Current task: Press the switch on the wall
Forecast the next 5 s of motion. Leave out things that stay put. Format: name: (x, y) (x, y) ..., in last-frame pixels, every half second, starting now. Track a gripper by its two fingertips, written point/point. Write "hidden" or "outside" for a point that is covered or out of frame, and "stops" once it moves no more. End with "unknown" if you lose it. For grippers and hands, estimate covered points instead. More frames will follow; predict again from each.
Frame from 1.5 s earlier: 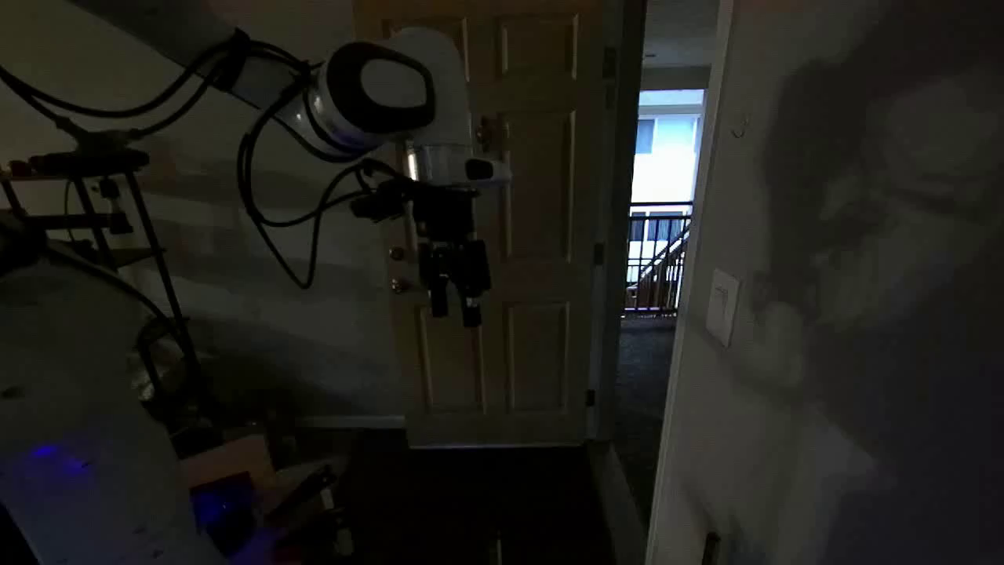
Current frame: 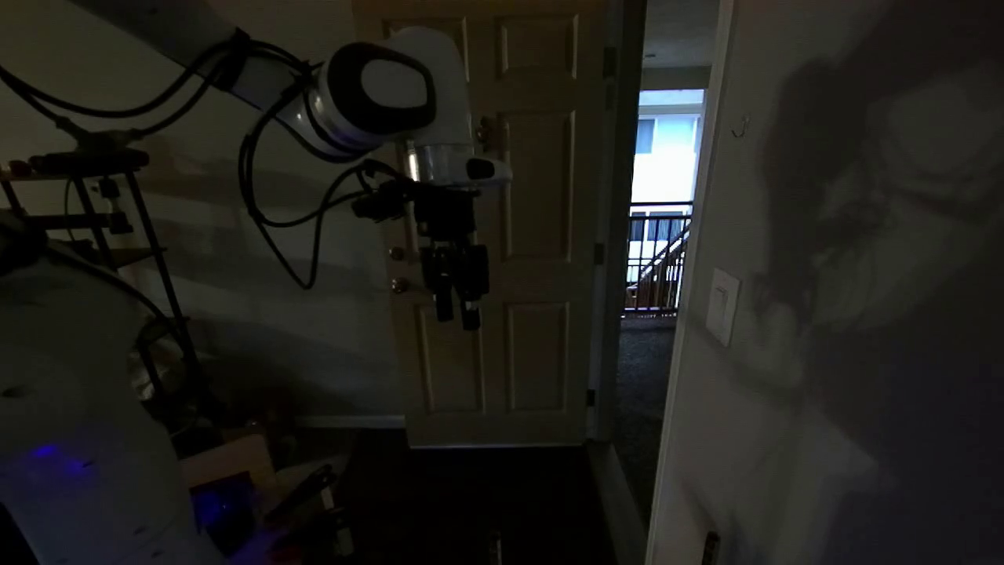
black robot gripper: (471, 328)/(445, 320) (505, 327)/(494, 323) (540, 323)/(534, 319) (577, 317)/(573, 314) (611, 307)/(606, 304) (633, 303)/(628, 300) (656, 304)/(651, 301) (674, 304)/(669, 301) (688, 303)/(683, 299) (699, 302)/(694, 299) (707, 302)/(702, 299)

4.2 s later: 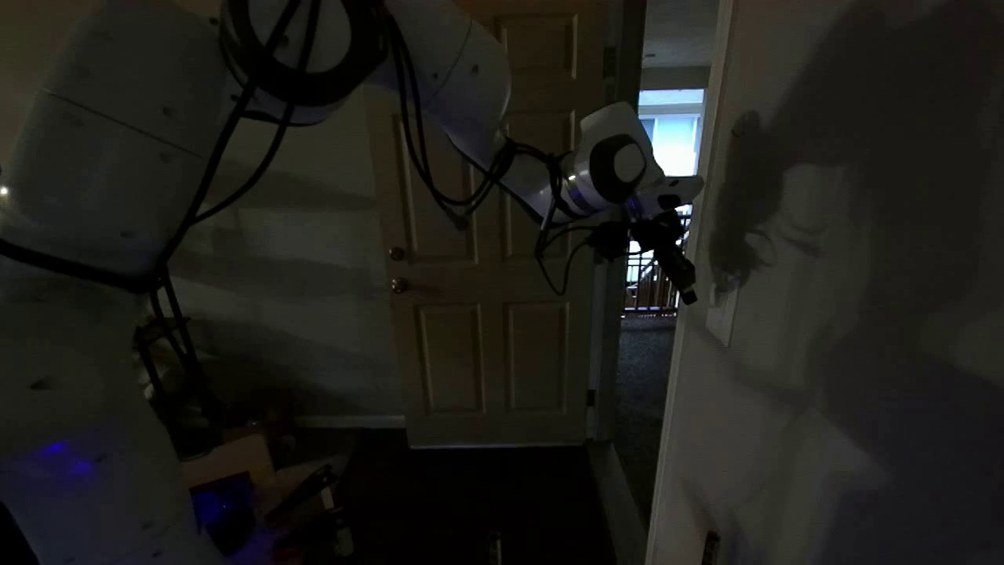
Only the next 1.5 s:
black robot gripper: (693, 301)/(689, 298) (702, 302)/(697, 299) (710, 302)/(706, 299) (718, 303)/(714, 300)

